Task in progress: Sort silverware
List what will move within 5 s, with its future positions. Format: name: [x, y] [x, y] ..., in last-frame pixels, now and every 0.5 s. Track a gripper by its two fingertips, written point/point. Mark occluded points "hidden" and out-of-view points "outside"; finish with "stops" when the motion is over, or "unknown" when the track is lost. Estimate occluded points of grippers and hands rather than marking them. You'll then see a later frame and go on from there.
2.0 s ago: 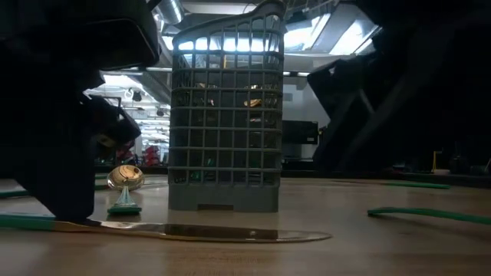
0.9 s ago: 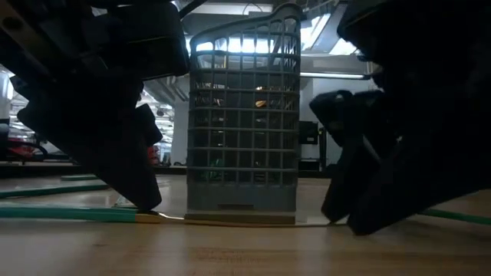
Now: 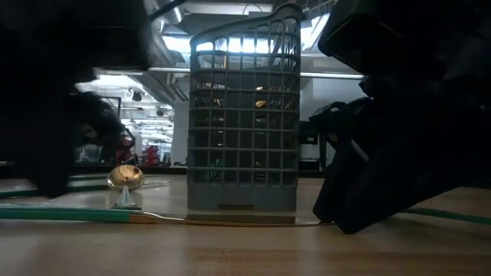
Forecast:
robot's left gripper: [48, 193]/[46, 193] [5, 213]/outside outside [5, 185]/outside outside outside outside outside outside outside outside
robot's right gripper: [335, 244]/[318, 235] [336, 246]/[319, 236] [337, 247]/[320, 237] [338, 247]/[320, 237] [333, 241]/[315, 232] [328, 238]/[312, 229] [313, 227]/[300, 219] [312, 222]/[299, 214] [290, 181]/[278, 177] [280, 161]/[268, 159] [289, 172]/[277, 169]

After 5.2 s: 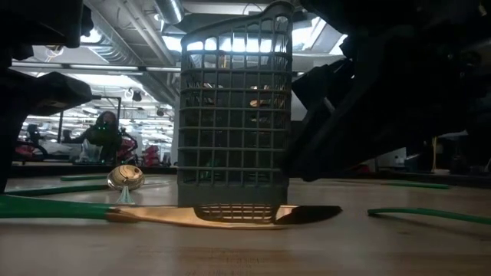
green-handled gold knife: [157, 213] [158, 214] [161, 214] [161, 213] [165, 213] [169, 210] [170, 205] [162, 189] [139, 124] [115, 58] [96, 6]
robot's left gripper: outside outside outside outside [2, 201]/outside [23, 195]/outside [23, 195]/outside [30, 192]/outside [6, 197]/[1, 198] outside [33, 8]/[30, 5]
robot's right gripper: [290, 171]/[277, 169] [304, 176]/[288, 174] [317, 195]/[304, 195] [307, 193]/[298, 194] [321, 209]/[313, 212] [330, 212]/[322, 216] [322, 210]/[322, 210] [323, 211]/[323, 212] [333, 212]/[331, 213] [322, 99]/[320, 103] [333, 3]/[330, 7]

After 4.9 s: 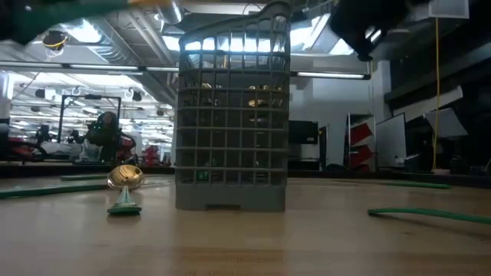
green-handled gold knife: [96, 6] hidden hidden hidden hidden hidden hidden hidden [255, 53] [249, 81] [245, 90]
robot's left gripper: [17, 35]/[12, 33] outside [162, 2]/[162, 2] outside outside outside outside outside [157, 4]/outside [149, 24]/[154, 18] [151, 30]/[157, 23]
robot's right gripper: [331, 22]/[329, 26] outside outside outside outside outside outside outside outside [286, 5]/[286, 5] [262, 25]/[262, 27]

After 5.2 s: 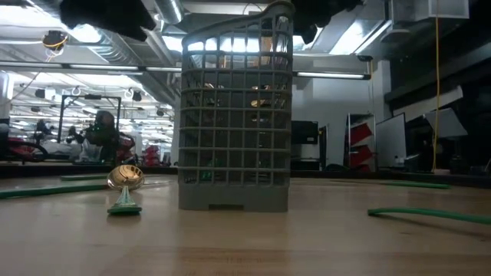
green-handled gold spoon: [125, 189] [125, 189] [125, 189] [125, 189] [125, 190] [126, 193] [103, 197] [86, 199] [86, 199] [85, 199] [80, 183]
robot's left gripper: [147, 36]/[154, 27] [111, 67]/[117, 58] [103, 104]/[113, 100] [104, 167]/[114, 165] [119, 169]/[128, 166] [122, 169]/[129, 166] [126, 168]/[126, 167] [126, 168]/[126, 167] [124, 168]/[128, 167] [127, 168]/[130, 167] [132, 179]/[135, 179]
robot's right gripper: [260, 31]/[260, 33] [256, 12]/[257, 18] outside outside outside outside outside outside stops

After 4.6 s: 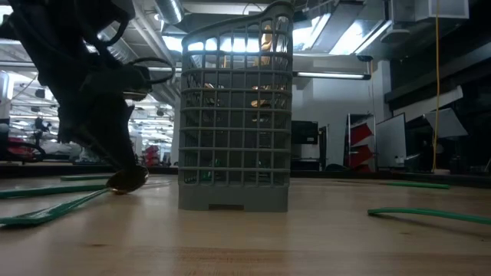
green-handled gold spoon: [84, 199] [79, 179] [77, 182] hidden hidden [226, 44] [230, 64] [230, 97] [228, 113] stops
robot's left gripper: [130, 171]/[132, 170] [134, 179]/[135, 178] [136, 176]/[137, 176] [130, 104]/[130, 104] outside outside [235, 7]/[235, 7] [236, 13]/[236, 12] [232, 28]/[233, 22] [229, 21]/[229, 14] [229, 23]/[229, 16]
robot's right gripper: outside outside outside outside [376, 32]/[376, 32] [400, 102]/[400, 100] [392, 119]/[394, 116] [394, 137]/[398, 134] [386, 146]/[390, 146] [390, 156]/[393, 156] [390, 178]/[393, 177]

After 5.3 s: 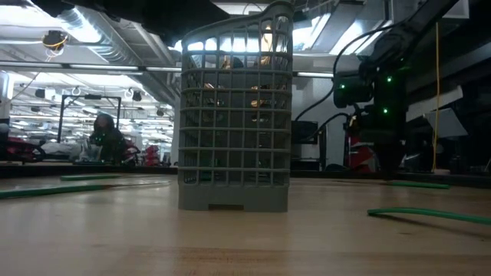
green-handled gold knife: [391, 183] [391, 183] [399, 186] [404, 189] [405, 190] [400, 191] stops
robot's left gripper: [227, 27]/[228, 21] [227, 30]/[227, 24] [227, 30]/[227, 24] [227, 30]/[227, 23] [227, 30]/[227, 23] [226, 31]/[227, 23] outside outside [213, 2]/outside [215, 6]/outside [215, 7]/outside
robot's right gripper: [384, 181]/[387, 180] [389, 192]/[390, 191] [400, 191]/[401, 192] [405, 185]/[406, 186] [411, 184]/[412, 185] [444, 142]/[443, 143] [424, 119]/[417, 124] [396, 146]/[390, 148] [390, 152]/[381, 151] [408, 190]/[397, 186] [418, 201]/[413, 200]

